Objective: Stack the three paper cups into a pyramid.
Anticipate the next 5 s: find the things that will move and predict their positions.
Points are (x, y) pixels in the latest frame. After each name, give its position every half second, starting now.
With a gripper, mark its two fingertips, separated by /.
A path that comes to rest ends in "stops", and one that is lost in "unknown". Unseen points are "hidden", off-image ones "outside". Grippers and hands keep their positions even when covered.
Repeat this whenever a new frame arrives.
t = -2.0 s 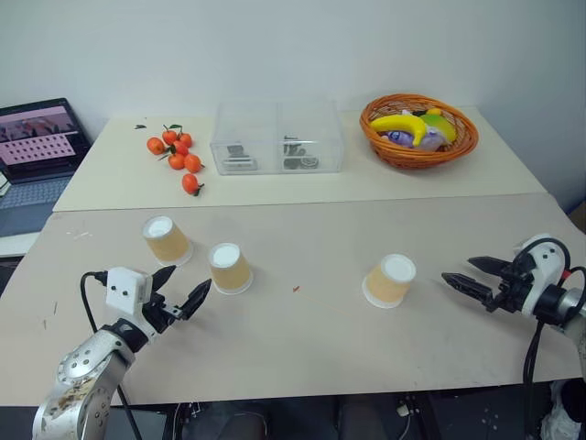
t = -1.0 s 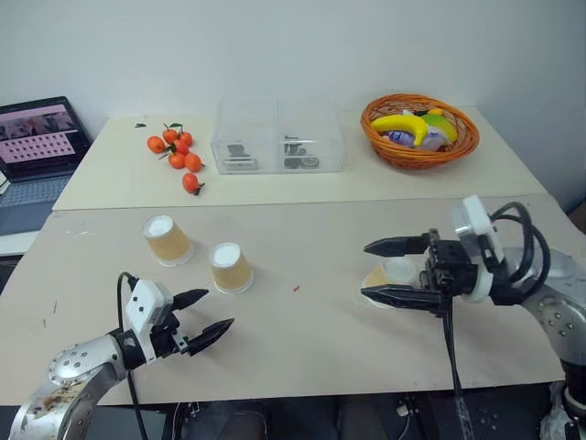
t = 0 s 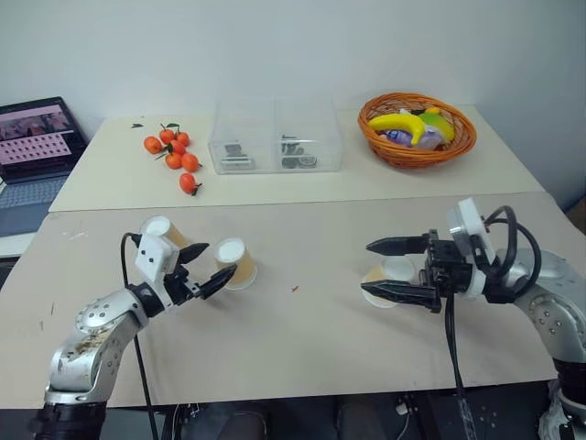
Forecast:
tan paper cup: (235, 264) (239, 259) (251, 257) (281, 257) (299, 259) (303, 267) (304, 271) stops
tan paper cup: (167, 241) (170, 239) (174, 238) (175, 238) (176, 237) (176, 237) (176, 237) (176, 237) stops
left gripper: (210, 244)/(237, 265) (223, 237)/(250, 254) (241, 233)/(267, 250) (277, 232)/(299, 254) (298, 234)/(318, 258) (287, 235)/(309, 259) (248, 223)/(277, 243) (202, 232)/(235, 244) (143, 242)/(182, 239) (126, 225)/(166, 223) (136, 220)/(174, 219)

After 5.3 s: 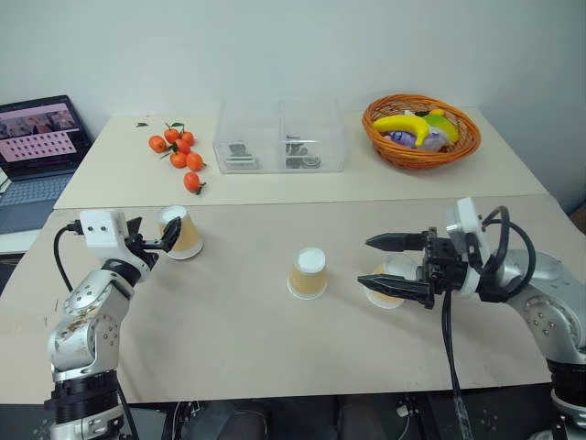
tan paper cup: (180, 233) (179, 232) (178, 232) (177, 232) (177, 232) (179, 231) (221, 253) (261, 274) stops
left gripper: (142, 217)/(179, 217) (130, 215)/(170, 215) (124, 214)/(165, 213) (142, 218)/(181, 218) (150, 216)/(188, 218) (156, 213)/(191, 214) (206, 230)/(234, 241) (253, 247)/(277, 269) (262, 244)/(284, 273) (258, 199)/(285, 221) (218, 235)/(235, 250)
right gripper: (365, 242)/(357, 279) (367, 242)/(359, 277) (369, 243)/(361, 276) (370, 243)/(361, 276) (371, 244)/(361, 277) (373, 244)/(362, 277) (373, 243)/(361, 277) (373, 246)/(362, 279) (375, 244)/(363, 277) (379, 236)/(366, 269) (382, 238)/(371, 269)

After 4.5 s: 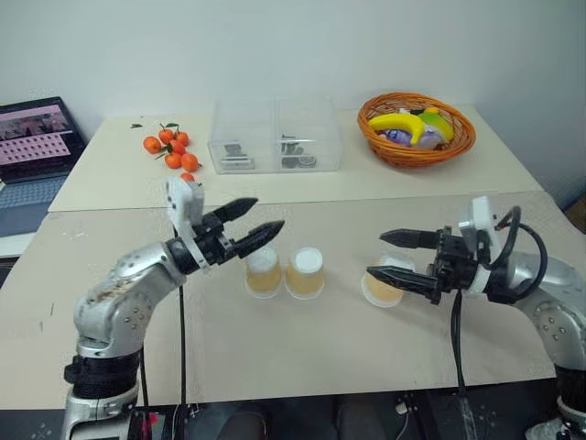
tan paper cup: (305, 273) (305, 273) (300, 272) (300, 272) (300, 272) (300, 272) (300, 272) (300, 272) (300, 272) (291, 272) (291, 272)
tan paper cup: (263, 272) (263, 272) (262, 272) (262, 272) (260, 272) (258, 272) (258, 272) (258, 272) (258, 272) (250, 274) (249, 275)
tan paper cup: (387, 280) (387, 280) (384, 279) (384, 279) (381, 279) (378, 279) (363, 232) (325, 217) (291, 225) (280, 242) (270, 239)
left gripper: (258, 199)/(285, 221) (218, 235)/(235, 250) (221, 280)/(238, 317) (223, 272)/(243, 307) (221, 268)/(242, 301) (218, 264)/(242, 295) (220, 268)/(244, 299) (221, 267)/(245, 298) (221, 265)/(246, 294) (222, 263)/(248, 292) (211, 272)/(238, 300)
right gripper: (379, 236)/(366, 269) (382, 238)/(371, 269) (453, 264)/(434, 289) (420, 262)/(402, 285) (403, 258)/(388, 280) (386, 253)/(375, 274) (370, 203)/(363, 234) (331, 183)/(327, 214) (294, 186)/(296, 216) (278, 204)/(280, 236) (267, 203)/(270, 235)

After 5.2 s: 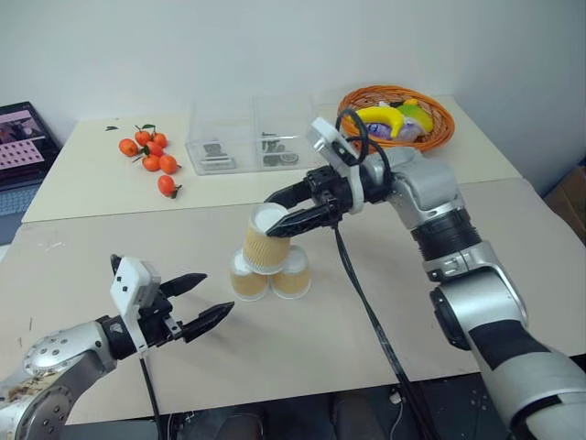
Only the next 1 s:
left gripper: (207, 275)/(234, 302) (209, 270)/(236, 298) (216, 267)/(243, 294)
right gripper: (263, 203)/(266, 234) (255, 211)/(260, 241) (287, 186)/(293, 214)

